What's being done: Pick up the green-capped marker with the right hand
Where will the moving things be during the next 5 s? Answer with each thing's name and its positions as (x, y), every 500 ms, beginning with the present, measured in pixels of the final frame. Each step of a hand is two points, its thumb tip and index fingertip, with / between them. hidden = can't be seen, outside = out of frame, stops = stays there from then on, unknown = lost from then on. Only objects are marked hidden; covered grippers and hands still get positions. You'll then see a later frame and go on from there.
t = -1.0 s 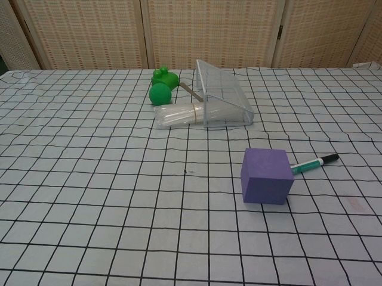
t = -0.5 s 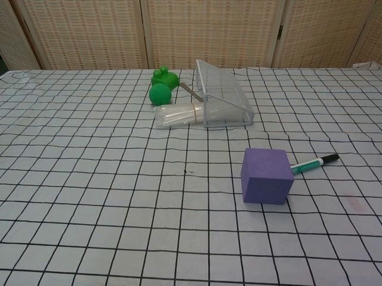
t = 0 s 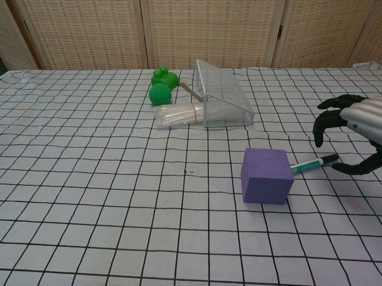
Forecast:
green and white marker: (312, 164) (312, 164) (312, 164) (312, 167) (315, 169) (317, 170) (335, 164) (336, 182) (307, 181) (266, 174) (227, 175)
purple cube: (267, 176) (267, 176) (267, 176) (267, 176) (267, 176) (267, 176) (267, 176) (267, 176) (248, 175) (210, 172) (171, 173)
five-fingered robot hand: (332, 166)/(319, 146) (313, 172)/(303, 156) (307, 176)/(300, 161) (304, 177)/(300, 165) (303, 178)/(301, 167) (308, 178)/(306, 166) (326, 172)/(325, 160) (327, 188)/(326, 176) (294, 188)/(294, 175) (252, 181)/(252, 168) (216, 182)/(216, 170)

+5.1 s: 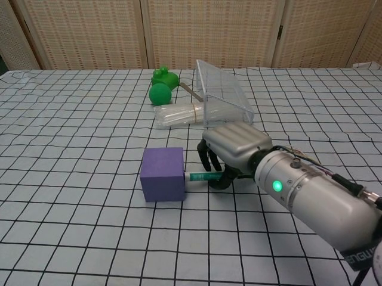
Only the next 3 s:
green and white marker: (219, 176) (180, 171) (147, 174) (126, 178) (202, 158) (300, 154) (324, 169)
purple cube: (163, 174) (126, 174) (93, 178) (69, 182) stops
five-fingered robot hand: (209, 183)/(209, 170) (173, 178)/(173, 166) (141, 182)/(142, 169) (122, 186)/(122, 173) (194, 165)/(194, 153) (291, 162)/(289, 149) (318, 176)/(311, 161)

